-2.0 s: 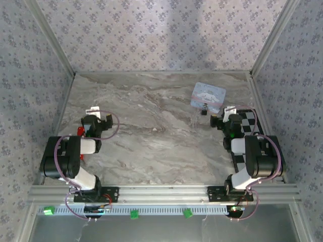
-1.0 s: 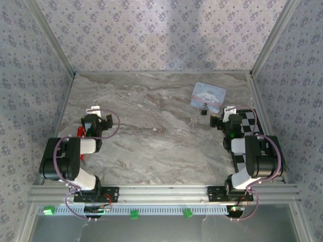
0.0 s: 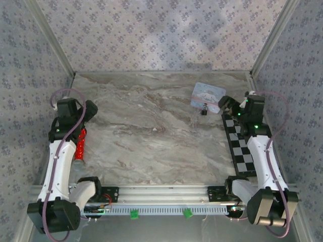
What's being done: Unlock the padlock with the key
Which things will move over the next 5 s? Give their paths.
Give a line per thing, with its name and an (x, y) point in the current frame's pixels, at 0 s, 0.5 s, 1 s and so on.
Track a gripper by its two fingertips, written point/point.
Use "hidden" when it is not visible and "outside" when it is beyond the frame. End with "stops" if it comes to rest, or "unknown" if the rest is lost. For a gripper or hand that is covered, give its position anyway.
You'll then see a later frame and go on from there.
robot's left gripper: (76, 120)/(90, 106) (78, 127)/(94, 116) (69, 129)/(87, 118) (69, 130)/(88, 119) (70, 130)/(89, 119) (70, 130)/(89, 120) (70, 130)/(89, 120) (70, 130)/(89, 120) (70, 130)/(89, 120) (77, 129)/(95, 119) (113, 130)/(122, 121)
robot's right gripper: (223, 100)/(237, 110) (163, 131)/(180, 129) (128, 157)/(141, 149) (121, 164)/(128, 159) (122, 165)/(126, 162) (122, 165)/(126, 162) (122, 164)/(125, 163) (119, 166)/(123, 163) (120, 165)/(121, 164) (135, 152)/(135, 152) (151, 130)/(152, 130)

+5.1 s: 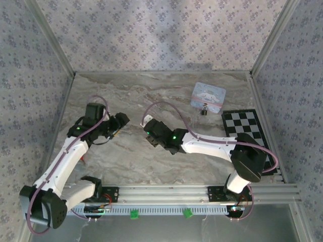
small metal key: hidden (142, 128) hidden hidden hidden hidden hidden (132, 115) (152, 105) (161, 106) (163, 106)
robot's left gripper: (119, 129)/(128, 121) (135, 129)/(140, 123) (138, 127)/(142, 122) (139, 126)/(141, 124) (140, 126)/(141, 125) (141, 126)/(142, 124) (141, 125)/(141, 125) (129, 111)/(129, 111) (148, 102)/(149, 102) (159, 105)/(160, 105) (161, 101)/(161, 101)
robot's right gripper: (153, 130)/(153, 130) (149, 128)/(149, 128) (145, 129)/(145, 129) (144, 129)/(144, 129) (145, 129)/(145, 129) (144, 129)/(144, 128) (143, 129)/(146, 126) (157, 118)/(164, 115) (162, 112)/(166, 111) (163, 109)/(165, 107) (161, 111)/(162, 109)

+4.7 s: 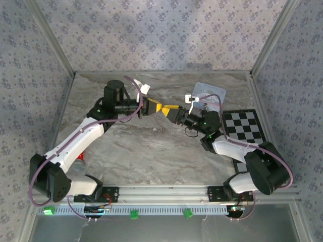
robot's left gripper: (161, 105)/(161, 105) (161, 102)/(161, 103) (159, 102)/(159, 102) (159, 102)/(159, 102) (159, 102)/(159, 102) (158, 101)/(158, 102) (158, 102)/(158, 102) (158, 101)/(158, 101) (138, 95)/(145, 94) (162, 107)/(170, 105) (192, 112)/(200, 111)
robot's right gripper: (163, 109)/(165, 107) (161, 112)/(162, 110) (162, 111)/(162, 110) (161, 111)/(161, 110) (161, 110)/(161, 110) (161, 110)/(161, 109) (161, 108)/(161, 107) (162, 107)/(162, 107) (179, 104)/(179, 104) (209, 112)/(210, 112) (225, 118)/(226, 118)

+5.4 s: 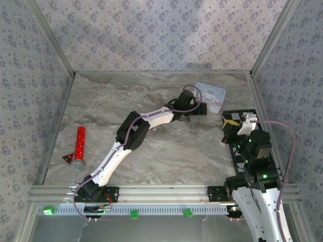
light blue tin box: (208, 97) (209, 97) (209, 97) (189, 105) (159, 113) (163, 116) (165, 116) stops
robot's left gripper: (199, 110)/(206, 109) (202, 109)/(207, 108) (205, 110)/(207, 110) (177, 113)/(178, 113) (156, 127)/(157, 127) (170, 133)/(171, 132) (172, 130)/(173, 129) (173, 131)/(174, 130) stops
robot's right gripper: (226, 121)/(226, 121) (227, 122)/(227, 122) (227, 123)/(227, 123) (210, 127)/(210, 127) (191, 129)/(191, 129) (186, 140)/(186, 140) (187, 142)/(187, 142) (188, 141)/(188, 141) (187, 142)/(187, 142) (186, 140)/(186, 140) (183, 137)/(183, 138)

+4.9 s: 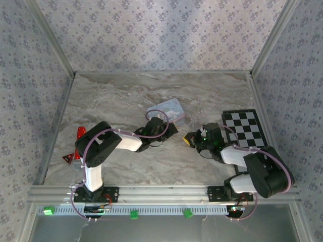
small metal key: (181, 136) (180, 135) (181, 134) (182, 133) (183, 132) (183, 131) stops
light blue tin box: (166, 114) (167, 113) (167, 111) (168, 110) stops

